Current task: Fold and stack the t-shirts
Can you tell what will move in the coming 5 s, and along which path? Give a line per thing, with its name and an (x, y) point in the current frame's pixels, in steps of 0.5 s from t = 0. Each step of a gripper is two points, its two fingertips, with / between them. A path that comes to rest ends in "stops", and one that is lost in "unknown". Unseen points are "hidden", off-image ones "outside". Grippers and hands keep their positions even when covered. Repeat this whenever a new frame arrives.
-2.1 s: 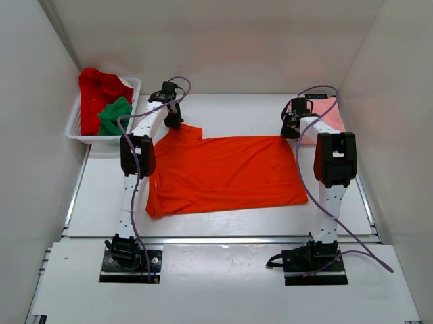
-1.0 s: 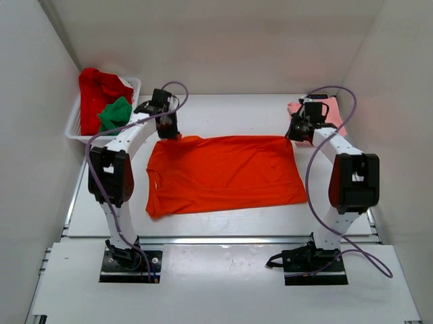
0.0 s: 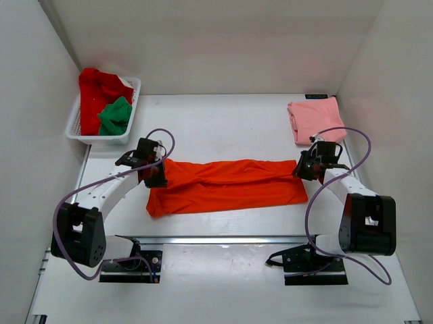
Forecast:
orange t-shirt: (225, 186) (226, 187) (226, 188) (229, 183) (227, 174) (220, 167) (216, 164) (220, 166) stops
robot's left gripper: (166, 185)/(166, 185) (169, 190)/(169, 190) (168, 177)/(181, 175) (183, 191)/(191, 190) (208, 135)/(214, 134) (203, 126)/(210, 124) (200, 119)/(206, 117) (201, 118)/(206, 116) (198, 119)/(211, 116) (192, 216)/(207, 215) (212, 223)/(227, 221)
robot's right gripper: (293, 173)/(293, 173) (294, 174)/(294, 174) (289, 169)/(301, 171) (272, 173)/(282, 174) (246, 204)/(252, 204) (216, 208)/(224, 207) (238, 212)/(242, 212) (257, 213)/(257, 213) (248, 204)/(260, 204) (256, 214)/(267, 214) (252, 215)/(260, 215)

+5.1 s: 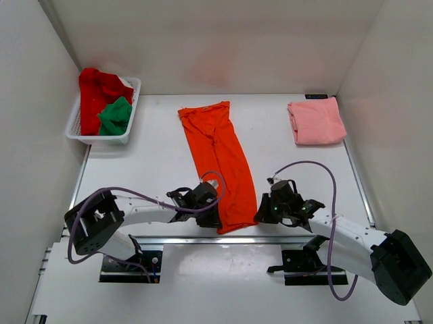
orange t-shirt: (222, 167) (220, 175) (217, 155) (217, 151) (216, 149) (216, 149) (216, 149) (214, 152) (213, 162) (213, 152) (212, 143)
robot's left gripper: (221, 227)/(223, 226) (205, 230)/(205, 230) (202, 174)/(202, 174) (197, 161)/(198, 161) (183, 153)/(194, 144) (191, 195)/(203, 188) (202, 186)/(205, 184) (199, 158)/(199, 158) (191, 190)/(191, 190) (191, 147)/(191, 147) (178, 131)/(181, 125)
robot's right gripper: (255, 219)/(255, 219) (250, 230)/(250, 230) (245, 170)/(245, 170) (238, 148)/(238, 148) (245, 140)/(258, 141) (246, 181)/(260, 183) (244, 181)/(248, 181) (243, 158)/(243, 158) (244, 185)/(244, 185) (238, 134)/(238, 134) (239, 114)/(249, 114)

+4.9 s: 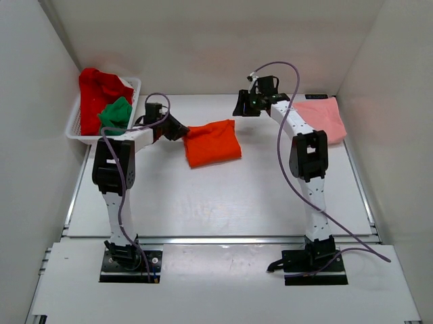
orange t-shirt: (212, 143) (212, 143) (211, 144) (210, 141) (233, 131) (306, 113) (313, 119) stops
robot's left gripper: (185, 132)/(188, 128) (178, 117)/(182, 110) (194, 132)/(197, 126) (192, 131)/(195, 125) (183, 121)/(185, 114) (184, 135)/(187, 128) (185, 141)/(188, 134) (191, 149)/(194, 142) (190, 155)/(193, 148) (179, 169)/(193, 157) (171, 180)/(188, 174)
robot's right gripper: (235, 113)/(242, 113) (236, 124)/(252, 125) (215, 134)/(231, 134) (223, 139)/(223, 139) (245, 116)/(246, 116) (320, 101)/(320, 101) (330, 120)/(330, 120) (325, 117)/(331, 116) (314, 109)/(332, 110) (287, 127)/(309, 130) (289, 142)/(311, 146)

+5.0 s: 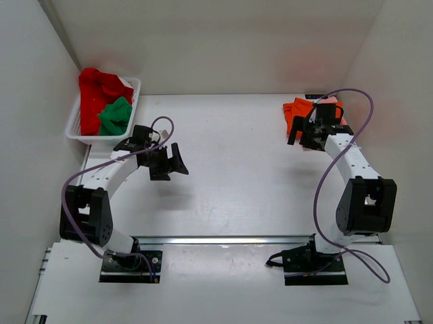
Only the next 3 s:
robot's right gripper: (289, 142)/(311, 146) (293, 146)/(311, 155) (307, 134)/(319, 146) (316, 126)/(323, 137) (321, 115)/(322, 115) (333, 115)/(334, 115) (321, 125)/(333, 129)

